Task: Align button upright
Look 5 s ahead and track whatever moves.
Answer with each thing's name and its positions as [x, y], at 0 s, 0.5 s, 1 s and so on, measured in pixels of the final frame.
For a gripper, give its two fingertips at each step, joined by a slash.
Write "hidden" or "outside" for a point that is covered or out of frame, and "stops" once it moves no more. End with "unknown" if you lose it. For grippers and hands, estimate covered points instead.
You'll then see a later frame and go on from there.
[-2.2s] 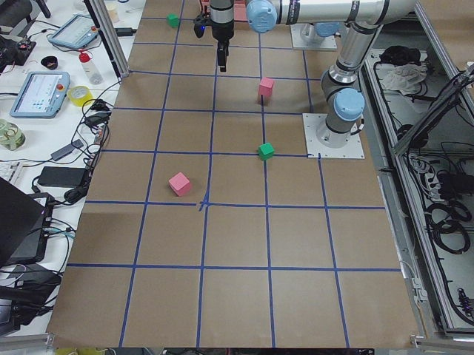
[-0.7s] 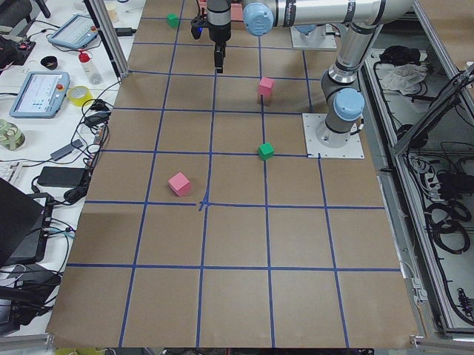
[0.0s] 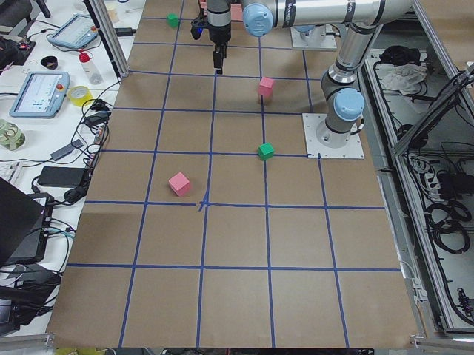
robot's right gripper: [224, 7]/outside [225, 9]/[224, 2] [226, 10]/[225, 2] [226, 10]/[226, 2] [228, 12]/[229, 4] [229, 12]/[229, 5] [228, 10]/[229, 7] [224, 5]/[224, 1] outside [208, 6]/[209, 2] [209, 38]/[208, 34]

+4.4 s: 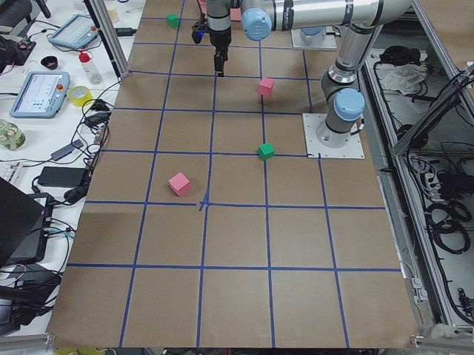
robot's right gripper: [210, 1]/outside [208, 28]/[208, 24] [215, 62]/[214, 58] [219, 77]/[217, 73] [219, 78]/[217, 74] [220, 78]/[217, 73] [220, 77]/[217, 70] [218, 50]/[215, 41] [222, 16]/[221, 7] outside outside

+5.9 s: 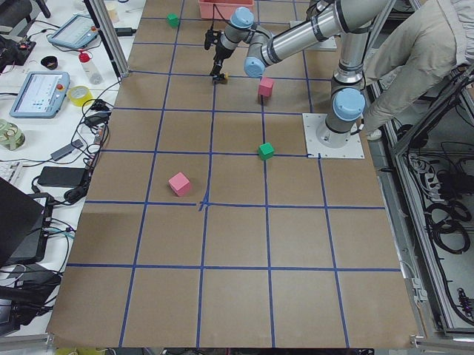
robot's left gripper: [212, 76]/[215, 62] [218, 80]/[221, 67] [222, 84]/[223, 71] [220, 83]/[221, 73] [220, 80]/[220, 74] [221, 75]/[219, 69] [223, 74]/[218, 70] [222, 64]/[216, 61] [225, 65]/[219, 63] [226, 69]/[219, 67] [224, 74]/[210, 69]

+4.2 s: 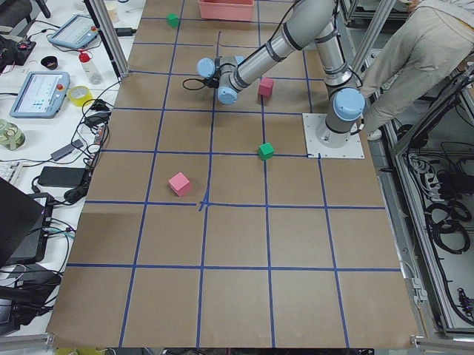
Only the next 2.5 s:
robot's left gripper: [225, 67]/[219, 66] [227, 70]/[217, 67] [219, 76]/[204, 70] [212, 84]/[200, 71] [203, 68]/[200, 51] [207, 68]/[208, 53]

